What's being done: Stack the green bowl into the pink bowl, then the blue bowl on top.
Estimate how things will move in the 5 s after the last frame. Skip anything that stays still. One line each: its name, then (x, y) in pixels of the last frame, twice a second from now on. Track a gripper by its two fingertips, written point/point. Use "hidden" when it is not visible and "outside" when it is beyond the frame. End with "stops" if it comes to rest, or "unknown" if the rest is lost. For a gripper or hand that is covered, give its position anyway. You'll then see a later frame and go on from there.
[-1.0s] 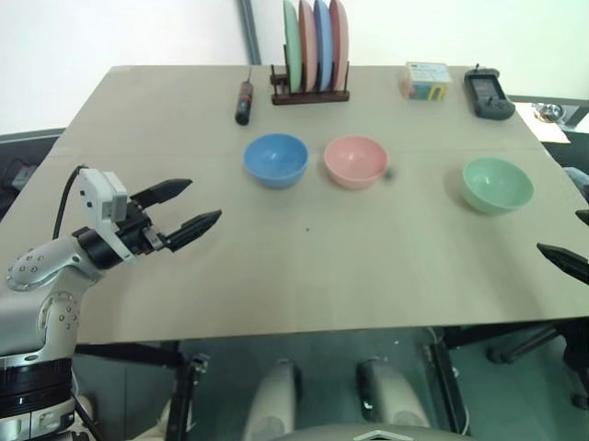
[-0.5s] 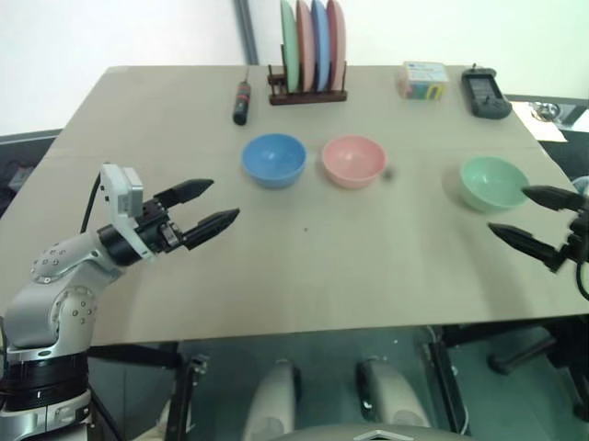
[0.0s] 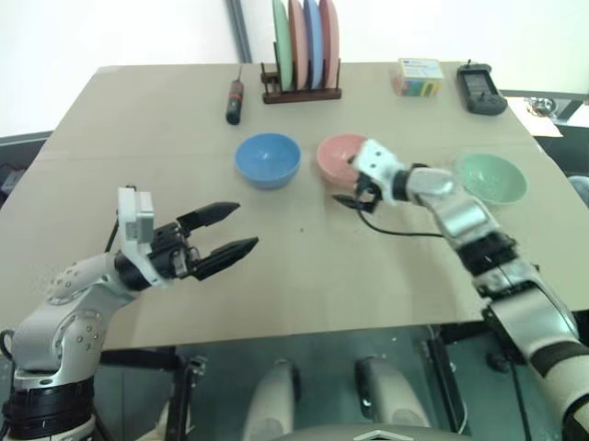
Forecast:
pink bowl: (353, 162) (352, 154) (336, 211) (348, 215) stops
green bowl: (494, 184) (494, 184) (494, 184) (494, 184) (495, 172) (455, 164) (325, 192) (349, 206) (354, 209) stops
blue bowl: (273, 160) (273, 160) (273, 160) (273, 160) (273, 160) (273, 160) (273, 160) (273, 160) (278, 158) (279, 151) (321, 159)
left gripper: (241, 205)/(259, 239) (225, 213)/(248, 248) (235, 207)/(256, 243) (250, 201)/(268, 238) (275, 204)/(287, 246) (268, 205)/(280, 245) (256, 212)/(269, 250) (225, 164)/(258, 196) (267, 169)/(283, 192) (282, 165)/(291, 184) (319, 182)/(326, 197)
right gripper: (349, 161)/(331, 197) (342, 175)/(334, 186) (326, 228)/(323, 242) (399, 162)/(377, 204) (472, 190)/(453, 201) (435, 179)/(424, 187) (311, 207)/(306, 220) (344, 172)/(325, 211) (383, 162)/(355, 206) (408, 168)/(375, 210) (471, 180)/(431, 222)

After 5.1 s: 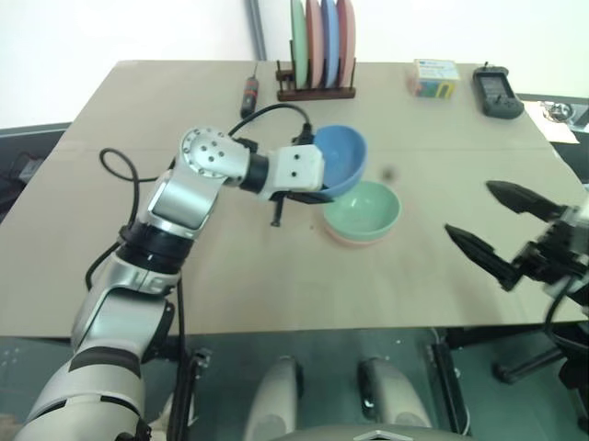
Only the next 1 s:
blue bowl: (331, 162) (363, 207) (353, 207)
left gripper: (328, 186)/(335, 200) (375, 201)/(364, 226) (284, 197)/(297, 236)
right gripper: (486, 183)/(445, 225) (541, 213)/(490, 260) (489, 223)/(460, 257)

